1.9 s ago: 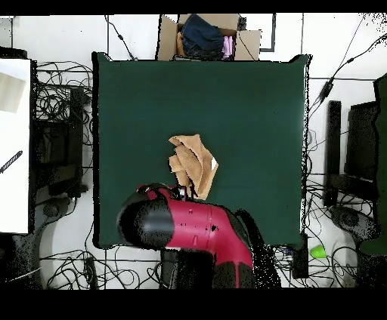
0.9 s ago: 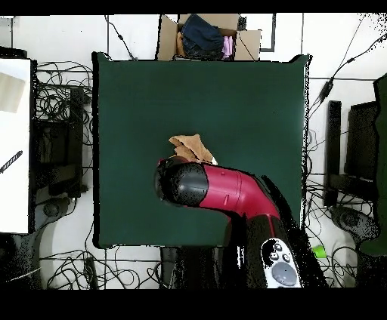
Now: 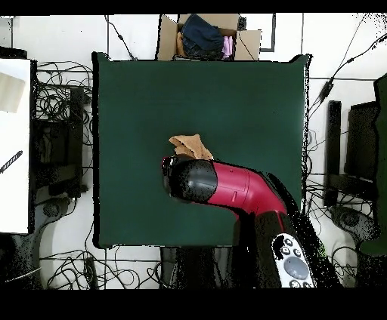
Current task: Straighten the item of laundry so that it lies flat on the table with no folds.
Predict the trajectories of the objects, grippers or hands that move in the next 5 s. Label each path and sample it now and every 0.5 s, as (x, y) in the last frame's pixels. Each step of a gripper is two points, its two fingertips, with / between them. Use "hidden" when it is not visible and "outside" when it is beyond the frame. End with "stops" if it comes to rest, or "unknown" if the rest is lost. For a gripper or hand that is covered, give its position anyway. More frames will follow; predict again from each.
gripper: (179, 163)/(192, 164) (179, 162)/(193, 163) (179, 161)/(193, 162) (179, 161)/(193, 161) (177, 161)/(191, 162) (176, 169)/(191, 169) (176, 169)/(190, 170) (175, 167)/(188, 167) (174, 166)/(187, 166) (174, 162)/(186, 162) (172, 156)/(184, 155)

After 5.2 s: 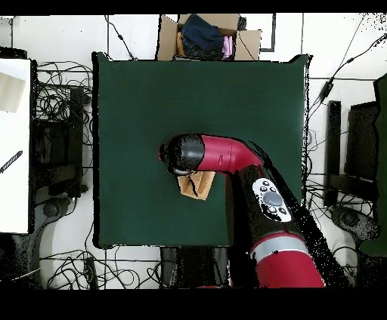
gripper: (172, 152)/(184, 151) (170, 144)/(182, 143) (171, 140)/(183, 138) (172, 138)/(184, 136) (172, 138)/(184, 135) (172, 137)/(184, 135) (169, 144)/(181, 142) (166, 154)/(177, 152) (166, 156)/(177, 154) (169, 157)/(180, 155) (176, 158)/(187, 156)

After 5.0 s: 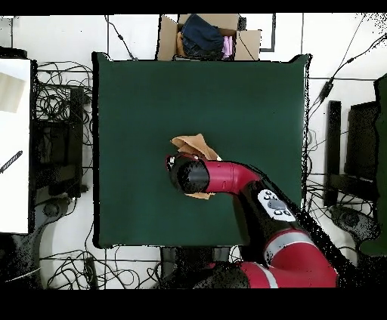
gripper: (176, 158)/(187, 156) (177, 157)/(188, 156) (176, 158)/(187, 156) (176, 158)/(187, 156) (178, 160)/(189, 158) (180, 155)/(192, 153) (181, 152)/(193, 150) (183, 151)/(195, 149) (184, 152)/(195, 150) (182, 153)/(194, 152) (181, 156)/(192, 155)

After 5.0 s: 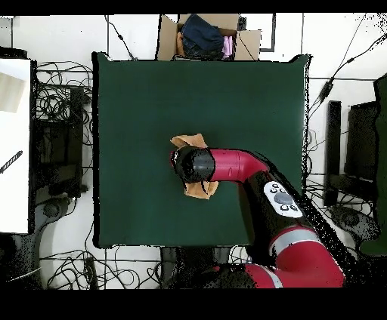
gripper: (181, 156)/(192, 155) (181, 156)/(192, 154) (182, 152)/(193, 150) (183, 150)/(195, 148) (187, 145)/(199, 143) (190, 144)/(202, 143) (189, 144)/(201, 143) (186, 146)/(197, 144) (184, 149)/(195, 147) (183, 150)/(195, 148) (186, 145)/(197, 143)

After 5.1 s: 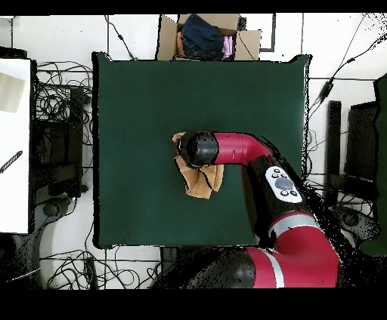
tan towel: (198, 163) (200, 161) (202, 160) (203, 159) (203, 158) (203, 158) (203, 158) (202, 157) (200, 156) (198, 154) (197, 150)
gripper: (186, 145)/(197, 143) (190, 141)/(201, 139) (193, 137)/(204, 136) (195, 133)/(206, 131) (196, 131)/(207, 129) (196, 130)/(207, 129) (202, 128)/(202, 128) (203, 125)/(203, 125) (198, 125)/(198, 125) (194, 130)/(194, 130) (196, 126)/(196, 126)

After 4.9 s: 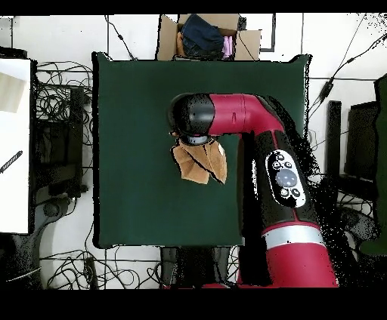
tan towel: (197, 150) (198, 148) (200, 148) (200, 147) (197, 145) (189, 143) (186, 138) (188, 136) (196, 146) (208, 162) (223, 167)
gripper: (196, 125)/(196, 125) (197, 124)/(197, 124) (201, 125)/(201, 125) (203, 125)/(203, 125) (207, 123)/(207, 123) (210, 121)/(210, 121) (211, 118)/(211, 118) (208, 122)/(208, 122) (206, 149)/(206, 149) (226, 169)/(226, 169) (241, 176)/(241, 176)

